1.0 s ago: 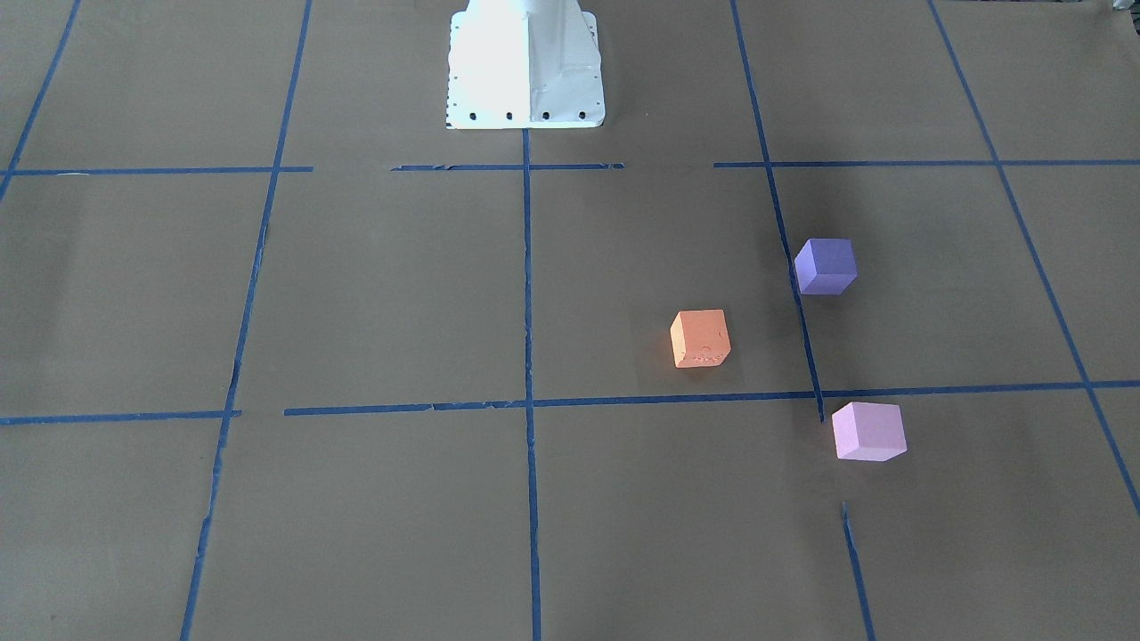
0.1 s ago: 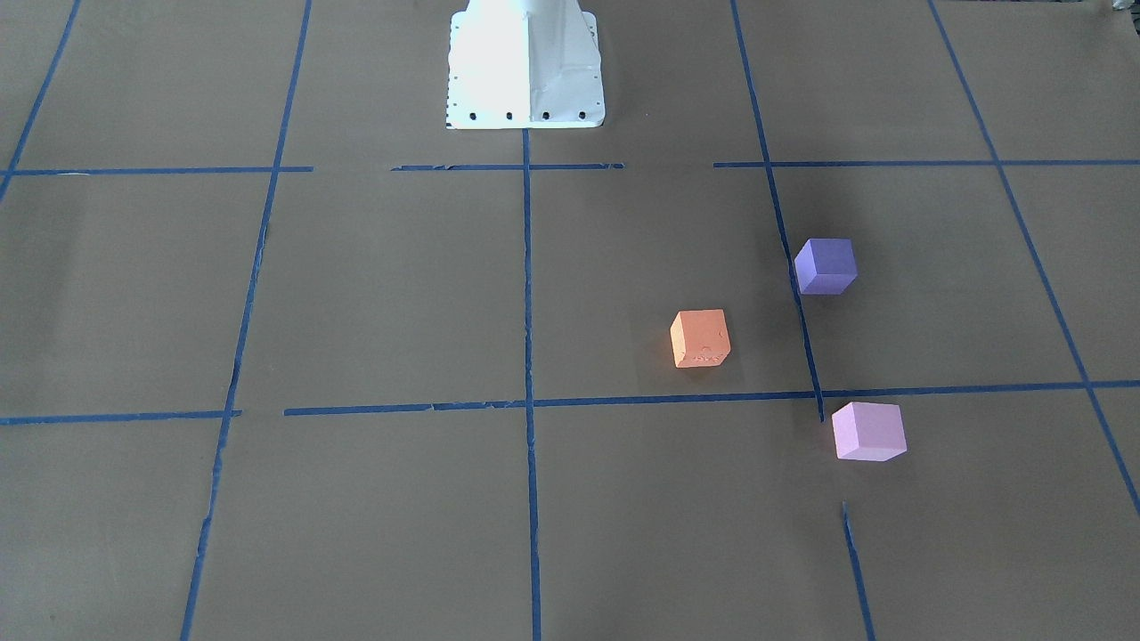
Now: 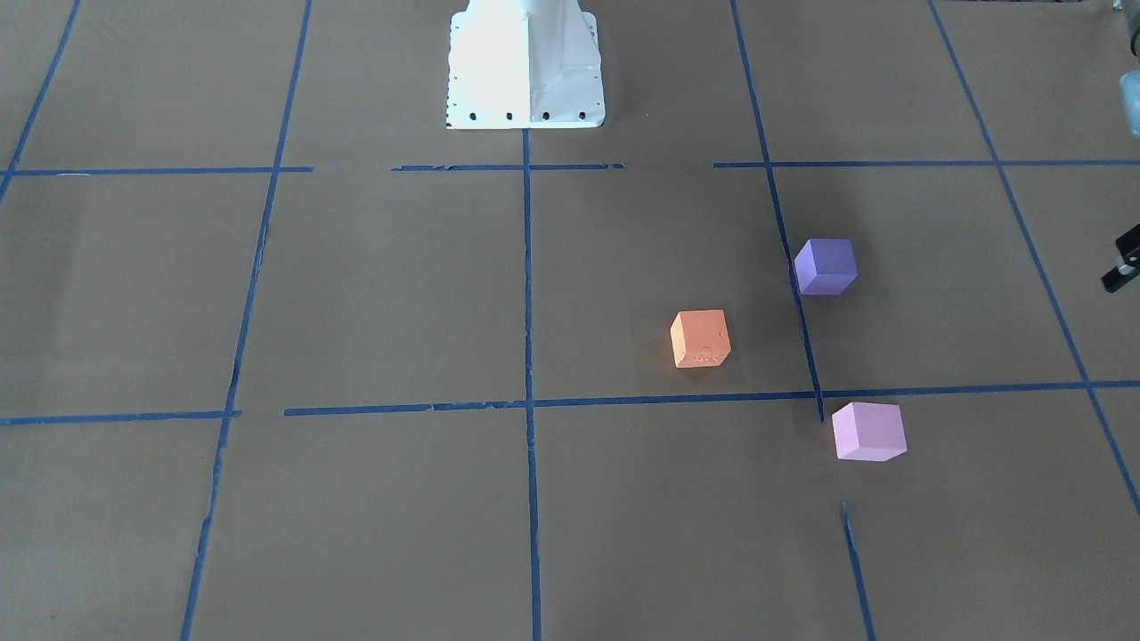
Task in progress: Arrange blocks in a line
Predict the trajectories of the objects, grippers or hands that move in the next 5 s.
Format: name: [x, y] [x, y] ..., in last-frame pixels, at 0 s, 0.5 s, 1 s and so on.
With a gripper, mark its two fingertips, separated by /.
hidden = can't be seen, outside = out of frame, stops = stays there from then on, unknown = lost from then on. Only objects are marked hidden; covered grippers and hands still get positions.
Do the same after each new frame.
orange block: [700, 338] [700, 338] [700, 338] [700, 338] [700, 338] [719, 339] [808, 341] [871, 341] [857, 339] stops
robot's left gripper: outside/[1109, 292] [892, 358]/[825, 344] [750, 360]/[688, 361] [727, 351]/[668, 359] [717, 346]/[663, 353] [745, 340]/[707, 341] [890, 348]/[850, 348] [885, 348]/[845, 348] [873, 347]/[832, 346] [886, 344]/[824, 341] [990, 363]/[919, 362]

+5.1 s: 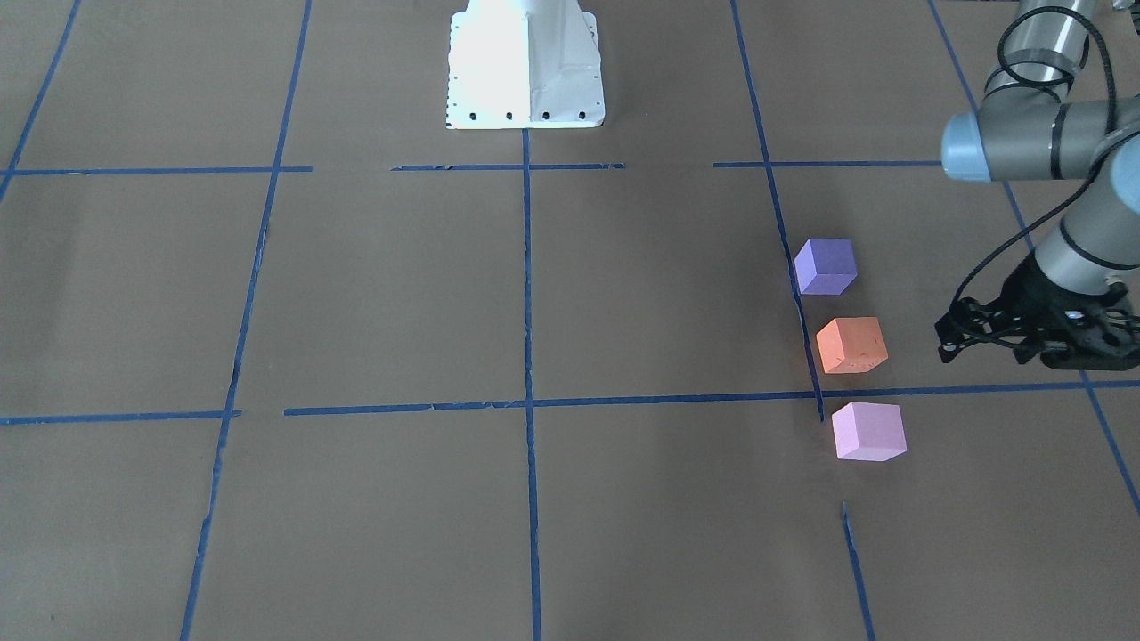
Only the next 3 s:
robot's left gripper: [1010, 365]/[938, 362] outside outside stops

